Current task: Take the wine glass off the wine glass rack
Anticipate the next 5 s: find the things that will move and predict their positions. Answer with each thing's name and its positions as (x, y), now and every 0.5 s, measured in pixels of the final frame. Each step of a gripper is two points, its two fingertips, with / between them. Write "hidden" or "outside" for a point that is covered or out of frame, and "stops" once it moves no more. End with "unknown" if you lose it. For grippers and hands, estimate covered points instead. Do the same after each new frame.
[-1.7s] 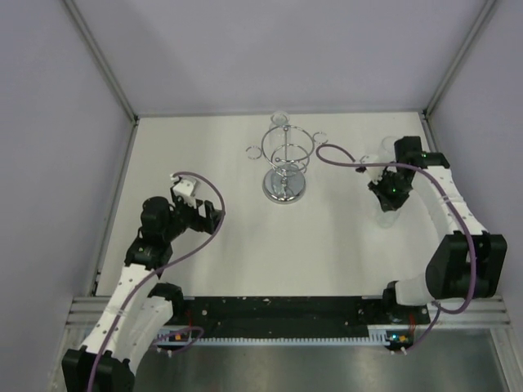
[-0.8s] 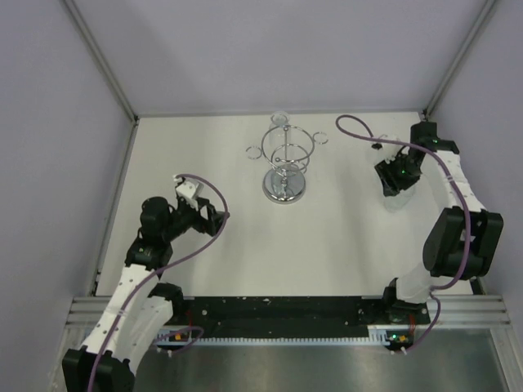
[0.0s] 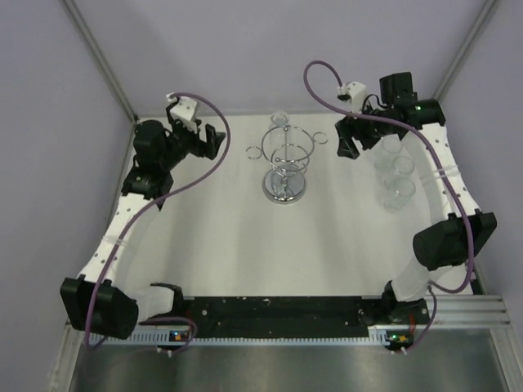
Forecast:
clear wine glass: (279, 131) (276, 131) (271, 132) (268, 132) (268, 132) (268, 132) (268, 132) (268, 132) (267, 132) (260, 140) (247, 153)
robot's left gripper: (201, 122)/(225, 134) (235, 124)/(255, 136) (254, 141)/(270, 155) (263, 152)/(277, 168) (224, 138)/(244, 160) (243, 130)/(256, 152) (260, 123)/(269, 146) (271, 124)/(278, 141) (267, 123)/(276, 140) (253, 118)/(265, 133) (228, 117)/(243, 130)
robot's right gripper: (339, 153)/(355, 138) (325, 155)/(339, 142) (322, 145)/(337, 132) (319, 138)/(335, 125) (333, 145)/(349, 129) (352, 143)/(371, 132) (351, 145)/(369, 133) (351, 148)/(369, 138) (352, 148)/(371, 137) stops

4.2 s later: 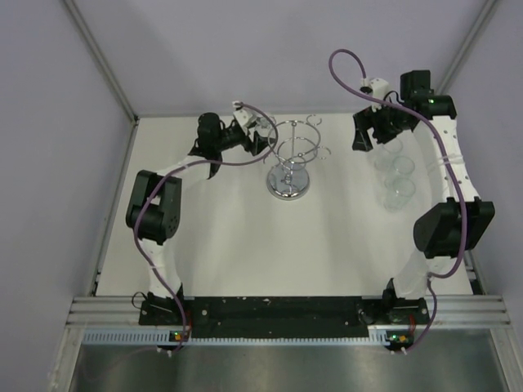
clear wine glass: (266, 132) (254, 146) (241, 160) (236, 177) (232, 192) (240, 196) (275, 203) (337, 216) (366, 226) (374, 222) (382, 218)
robot's left gripper: (263, 121)/(274, 138) (245, 119)/(258, 133) (215, 121)/(231, 131) (236, 176)/(243, 169) (240, 198)/(239, 178) (240, 201)/(239, 179) (226, 186)/(235, 170) (188, 155)/(214, 169) (161, 102)/(195, 118) (190, 188)/(214, 193) (193, 188)/(216, 191)
robot's right gripper: (353, 148)/(372, 137) (353, 147)/(371, 136) (352, 140)/(371, 123) (293, 180)/(301, 156) (248, 200)/(252, 182) (241, 183)/(241, 183) (275, 189)/(275, 189) (342, 203)/(342, 202) (373, 218)/(374, 217) (382, 223)/(383, 223) (395, 221)/(395, 220)

